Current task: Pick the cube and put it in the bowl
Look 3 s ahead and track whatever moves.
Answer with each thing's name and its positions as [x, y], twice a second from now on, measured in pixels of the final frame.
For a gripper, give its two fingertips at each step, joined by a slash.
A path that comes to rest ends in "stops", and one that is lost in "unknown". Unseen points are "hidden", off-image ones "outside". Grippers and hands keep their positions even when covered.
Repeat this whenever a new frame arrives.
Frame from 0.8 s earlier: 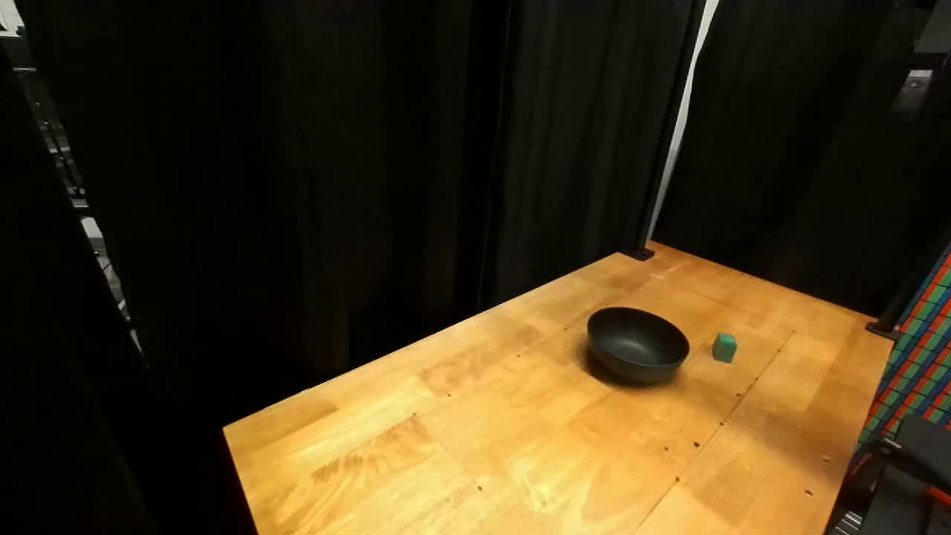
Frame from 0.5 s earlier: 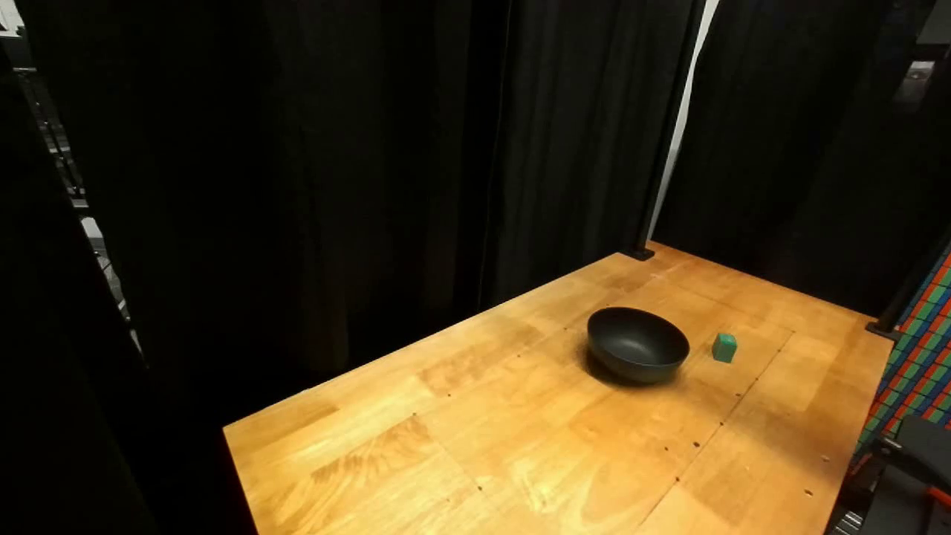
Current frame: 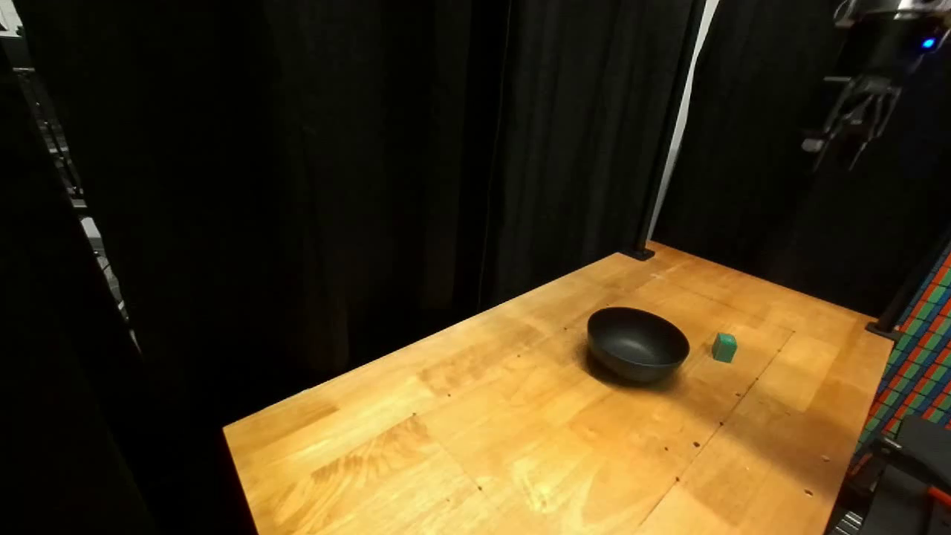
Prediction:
green cube: [724, 348] [724, 348] [724, 348] [724, 348] [724, 336] [725, 323] [725, 311]
robot gripper: [814, 169]/[850, 168] [740, 271]/[804, 260] [715, 321]/[773, 322] [698, 327]/[753, 334] [703, 322]/[747, 328] [709, 316]/[742, 322] [715, 311]/[737, 315]

